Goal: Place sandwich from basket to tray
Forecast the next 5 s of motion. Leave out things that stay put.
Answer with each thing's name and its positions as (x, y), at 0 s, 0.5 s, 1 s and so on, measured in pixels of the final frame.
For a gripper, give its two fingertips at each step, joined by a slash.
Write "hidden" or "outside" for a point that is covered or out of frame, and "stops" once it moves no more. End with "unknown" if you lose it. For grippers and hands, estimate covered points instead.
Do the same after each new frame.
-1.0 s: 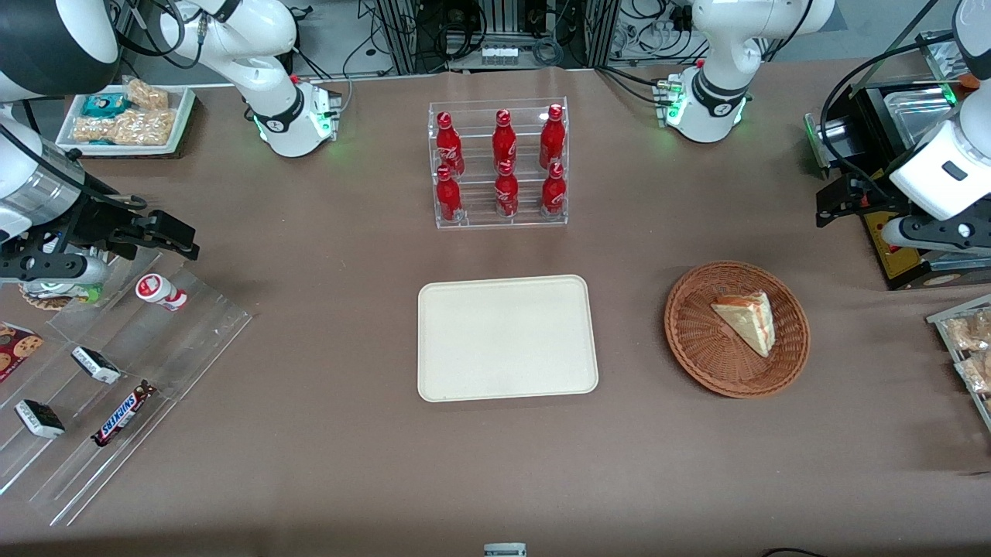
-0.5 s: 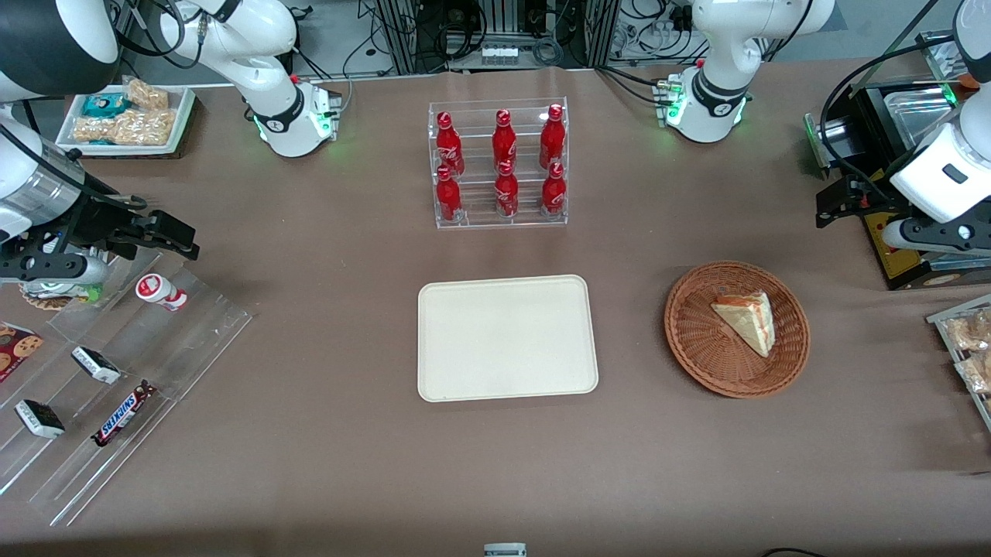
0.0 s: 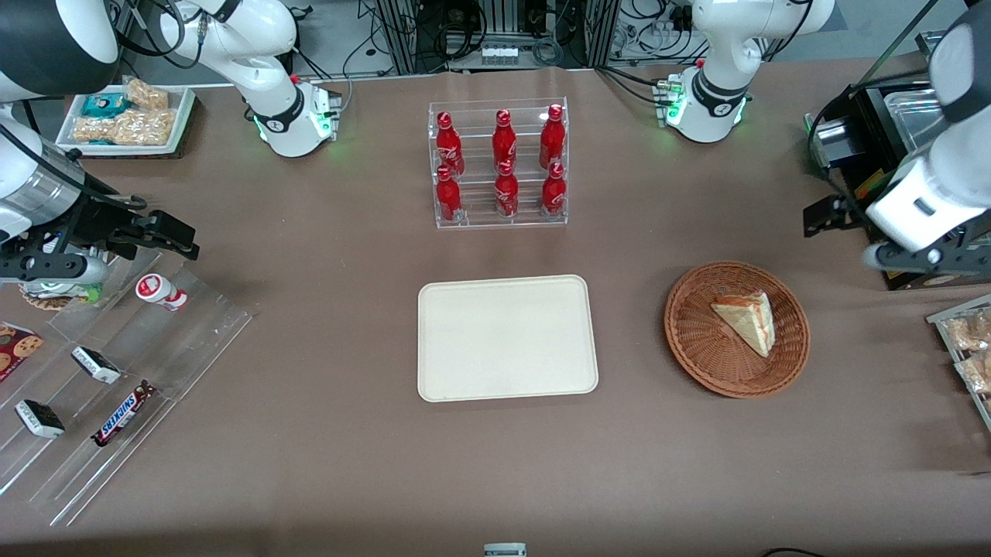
triangular sandwich: (748, 320) (748, 320) (748, 320) (748, 320) (746, 321) (720, 330) (605, 344) (534, 337) (503, 334) stops
gripper: (807, 233)/(868, 236) (770, 284)/(821, 284) (759, 310)/(796, 290) (752, 330)/(775, 298) (748, 320)/(759, 304) (731, 326)/(736, 321) (603, 336)/(609, 333) (515, 326)/(521, 326) (498, 325)/(514, 325) (522, 331)/(570, 325) (641, 328)/(694, 318)

